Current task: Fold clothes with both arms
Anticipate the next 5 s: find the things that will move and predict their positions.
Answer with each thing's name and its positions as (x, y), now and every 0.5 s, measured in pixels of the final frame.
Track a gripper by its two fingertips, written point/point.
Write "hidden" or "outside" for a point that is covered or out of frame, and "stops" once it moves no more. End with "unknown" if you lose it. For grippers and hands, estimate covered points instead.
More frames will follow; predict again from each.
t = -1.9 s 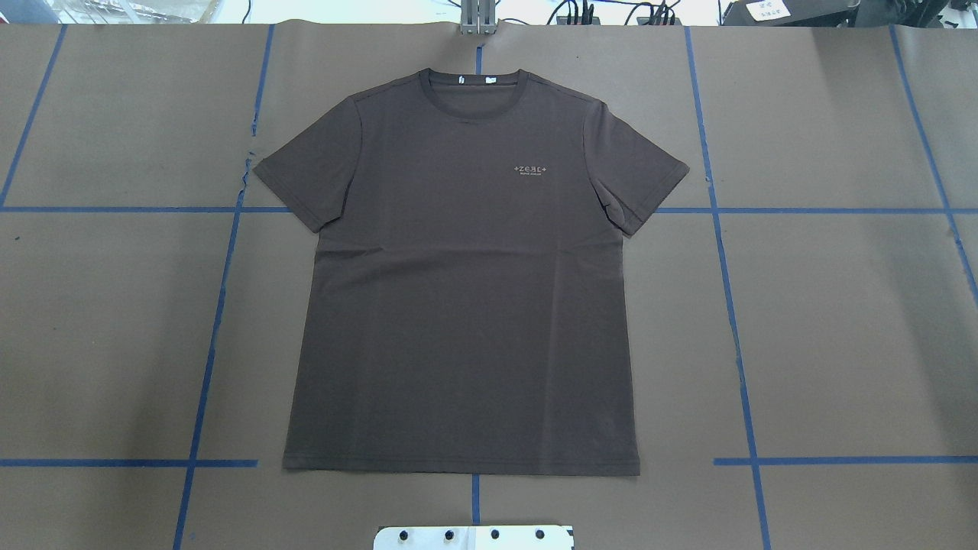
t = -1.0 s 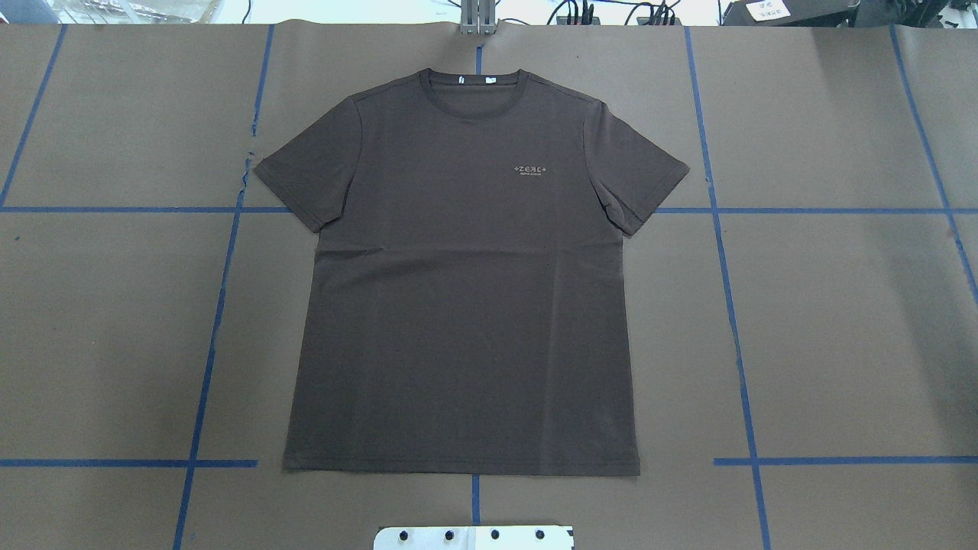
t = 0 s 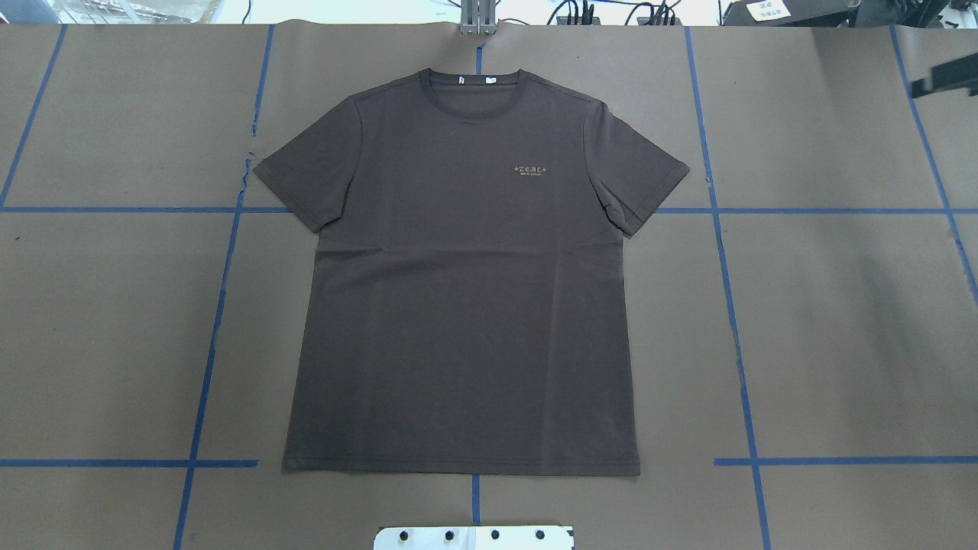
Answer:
robot's right gripper: (913, 91)/(967, 88) (724, 98)/(767, 102) (675, 138)/(712, 138) (666, 156)/(699, 155) (663, 165)/(694, 164) (663, 166)/(692, 165) (664, 169)/(688, 168) (666, 163)/(667, 163) (613, 141)/(614, 141) (565, 146)/(566, 147) (542, 151)/(556, 152)

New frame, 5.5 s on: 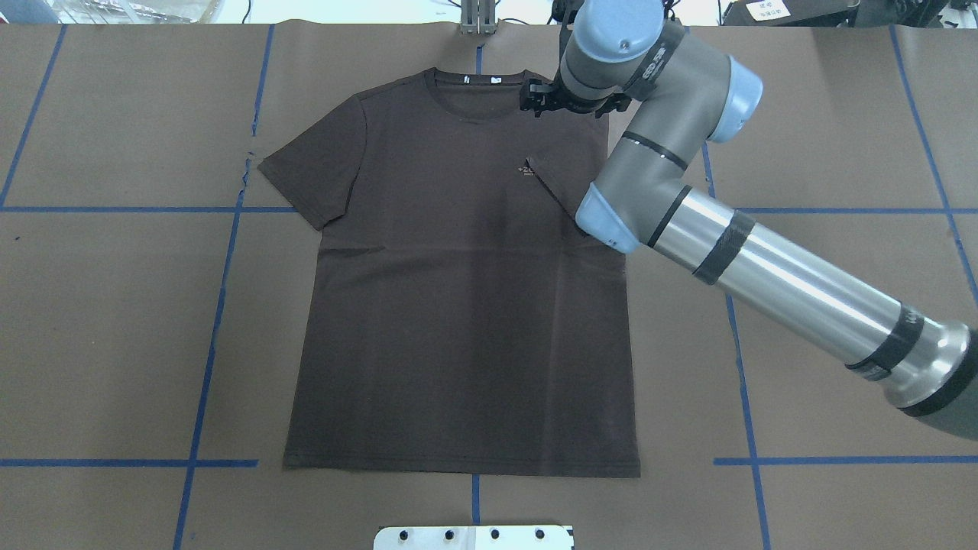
robot's left gripper: outside (21, 71)/(70, 87) (162, 97)/(193, 99) (234, 135)/(262, 134) (254, 157)/(281, 155) (256, 163)/(282, 162) (262, 165)/(282, 164) (269, 168)/(283, 168) (286, 162)/(287, 162) (317, 145)/(318, 145) (351, 151)/(352, 151)
robot's right gripper: (541, 112)/(594, 113) (656, 89)/(716, 82) (753, 96)/(808, 87) (768, 97)/(823, 88) stops

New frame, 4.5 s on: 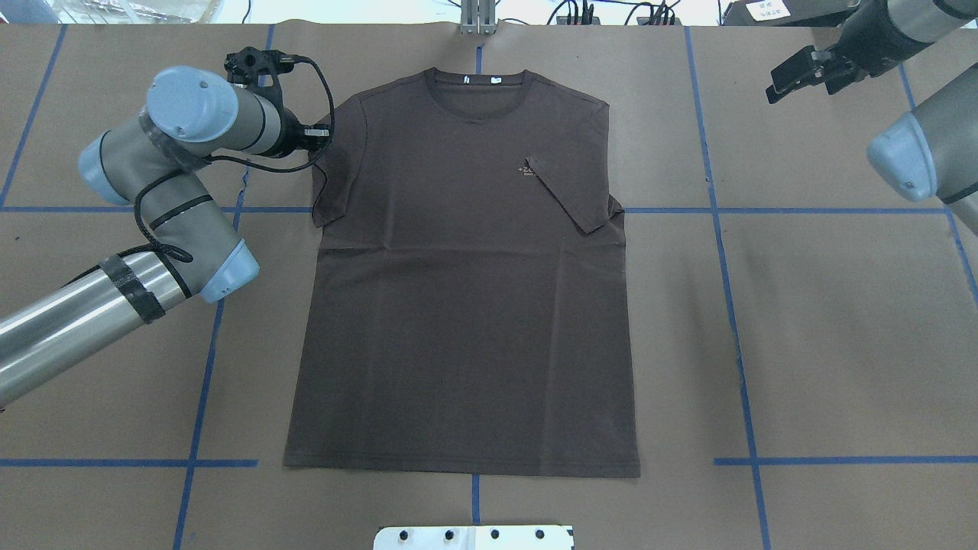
robot's left gripper: (317, 145)/(318, 145) (351, 151)/(352, 151) (372, 166)/(374, 166) (348, 169)/(391, 168) (320, 190)/(373, 190) (277, 283)/(332, 282) (265, 395)/(318, 389) (280, 444)/(311, 439) (279, 449)/(308, 444) (286, 452)/(307, 449) (299, 454)/(300, 453)
robot's right gripper: (770, 97)/(825, 88) (770, 97)/(824, 88) (769, 96)/(824, 87) (737, 107)/(792, 103) (621, 206)/(681, 213) (577, 357)/(637, 373) (582, 413)/(642, 428) (582, 420)/(643, 434) stops

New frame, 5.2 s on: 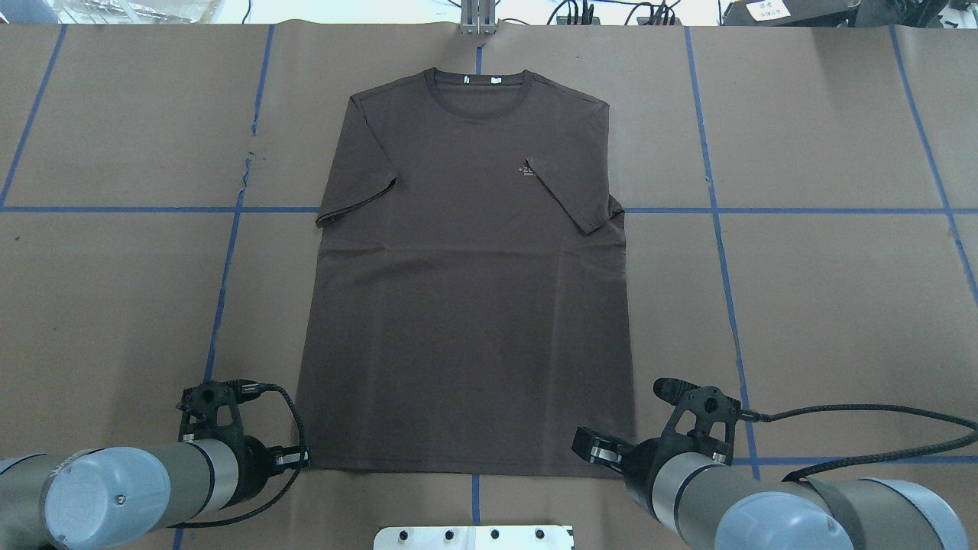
dark brown T-shirt: (469, 280) (471, 280) (471, 280) (471, 280) (471, 280) (471, 280) (474, 304) (465, 361) (463, 327) (461, 284) (458, 256)
robot's left gripper: (301, 454)/(301, 454) (308, 454)/(309, 454) (312, 454)/(312, 454) (312, 454)/(313, 454) (312, 454)/(313, 454) (312, 453)/(313, 453) (304, 476)/(305, 476) (263, 514)/(264, 514) (286, 327)/(287, 327) (282, 207)/(283, 207) (301, 175)/(302, 175)
robot's right gripper: (583, 434)/(636, 450) (602, 455)/(642, 467) (610, 458)/(645, 469) (613, 459)/(648, 469) (615, 460)/(647, 469) (628, 461)/(629, 462) (650, 466)/(652, 467) (679, 485)/(681, 486) (638, 349)/(640, 350) (626, 226)/(628, 227) (607, 186)/(608, 186)

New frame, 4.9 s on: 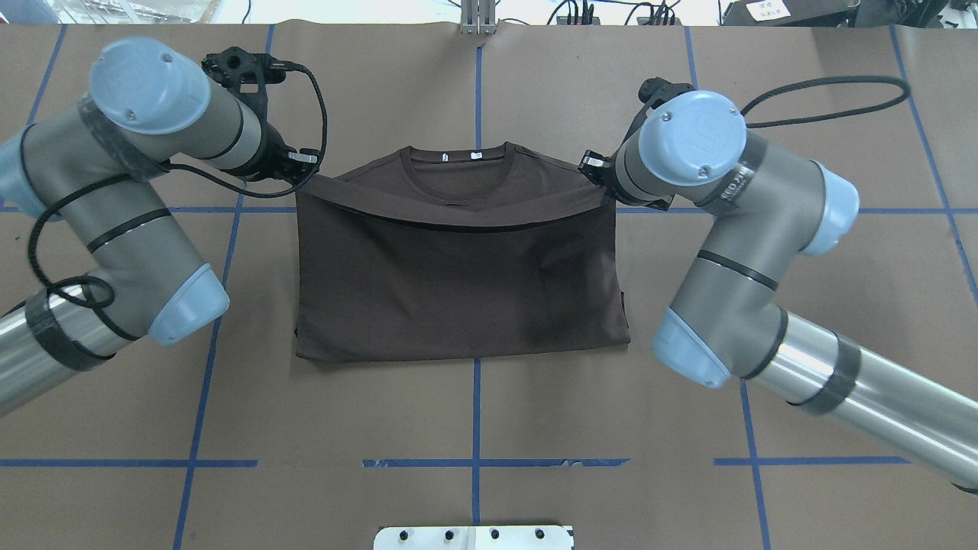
dark brown T-shirt: (460, 258) (454, 251) (452, 247) (452, 247) (452, 247) (452, 247) (452, 247) (452, 247) (437, 243) (406, 223) (396, 204)
robot's left gripper: (298, 177)/(299, 177) (304, 171)/(305, 171) (302, 172)/(313, 172) (281, 168)/(329, 173) (252, 239)/(305, 241) (267, 305)/(292, 302) (290, 330)/(309, 326) (304, 333)/(304, 333) (272, 296)/(272, 296) (245, 176)/(245, 176) (266, 110)/(266, 110)
robot's right gripper: (610, 190)/(612, 190) (605, 182)/(606, 182) (602, 181)/(609, 184) (589, 165)/(632, 178) (593, 161)/(646, 176) stops

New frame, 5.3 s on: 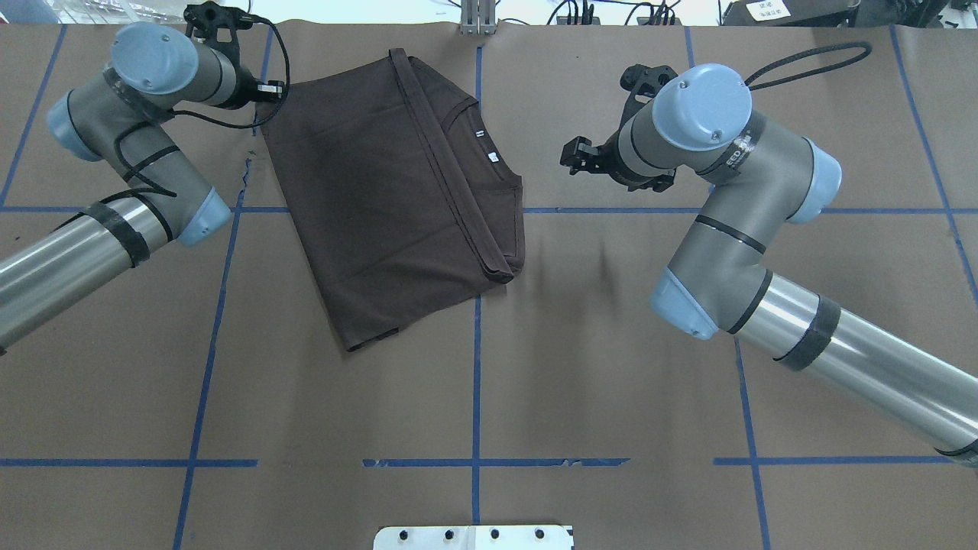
dark brown T-shirt: (390, 192) (390, 192) (390, 192) (390, 192) (390, 192) (390, 192) (390, 197) (420, 230) (467, 275) (478, 287) (484, 293)
robot's left gripper: (259, 98)/(274, 100) (233, 97)/(281, 103) (234, 101)/(283, 107) stops
robot's right gripper: (575, 169)/(628, 184) (514, 184)/(563, 197) (502, 200)/(530, 206) (502, 205)/(528, 211) (504, 211)/(529, 216) (510, 213)/(520, 215) (508, 211)/(509, 212) (522, 277)/(523, 277) (591, 349)/(592, 349) (578, 368)/(600, 371) (543, 407)/(599, 401)

